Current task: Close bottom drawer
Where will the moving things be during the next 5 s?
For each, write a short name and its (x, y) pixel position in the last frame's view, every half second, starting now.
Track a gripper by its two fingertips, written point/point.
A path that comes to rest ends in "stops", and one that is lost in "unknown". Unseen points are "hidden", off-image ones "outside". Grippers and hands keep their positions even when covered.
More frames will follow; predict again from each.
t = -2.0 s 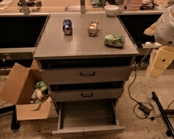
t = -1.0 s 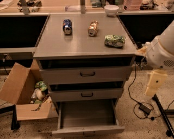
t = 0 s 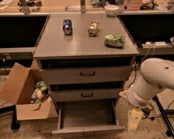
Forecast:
robot gripper with yellow fingers: (119, 94)/(132, 131) (118, 95)/(130, 131) (114, 102)/(127, 134) (110, 107)/(122, 137) (107, 115)/(117, 138) (105, 124)/(112, 138) (106, 134)/(108, 135) (106, 134)/(107, 136) (105, 135)/(107, 137) (105, 138)/(106, 138) (104, 138)/(106, 138)

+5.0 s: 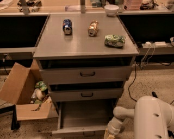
grey drawer with black handle: (88, 118) (88, 118) (88, 118) (88, 118) (88, 118) (88, 118) (88, 117) (88, 113) stops
robot gripper with yellow fingers: (104, 138)/(106, 138) (104, 138)/(106, 138) (104, 136)/(106, 138) (104, 136)/(106, 138) (104, 136)/(106, 138) (104, 136)/(106, 138) (103, 134)/(107, 138) (103, 127)/(110, 138) (104, 127)/(109, 138) (104, 128)/(106, 133) (104, 129)/(105, 131)

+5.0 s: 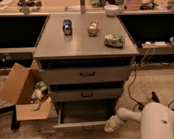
grey drawer with black handle: (88, 113) (87, 113) (87, 112) (87, 111) (87, 110) (87, 108) (87, 107) (87, 105) stops
robot gripper with yellow fingers: (104, 129)/(105, 131) (104, 128)/(105, 130) (104, 126)/(105, 128) (104, 125)/(105, 127) (104, 124)/(105, 126) (105, 121)/(105, 126) (105, 117)/(107, 131) (105, 115)/(107, 132) (105, 115)/(107, 128) (105, 115)/(107, 123) (105, 115)/(106, 117)

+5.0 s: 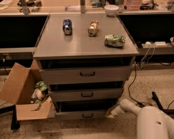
grey drawer with black handle: (87, 103) (87, 102) (86, 101) (86, 101) (86, 101) (86, 101) (86, 101) (86, 101) (86, 101) (86, 100) (86, 99)
robot gripper with yellow fingers: (105, 115)/(106, 117) (106, 113)/(107, 122) (106, 110)/(108, 127) (106, 110)/(107, 121) (105, 111)/(106, 112) (105, 110)/(106, 112) (105, 110)/(106, 112) (105, 111)/(106, 112) (105, 111)/(106, 113) (106, 109)/(107, 118) (106, 107)/(108, 123)

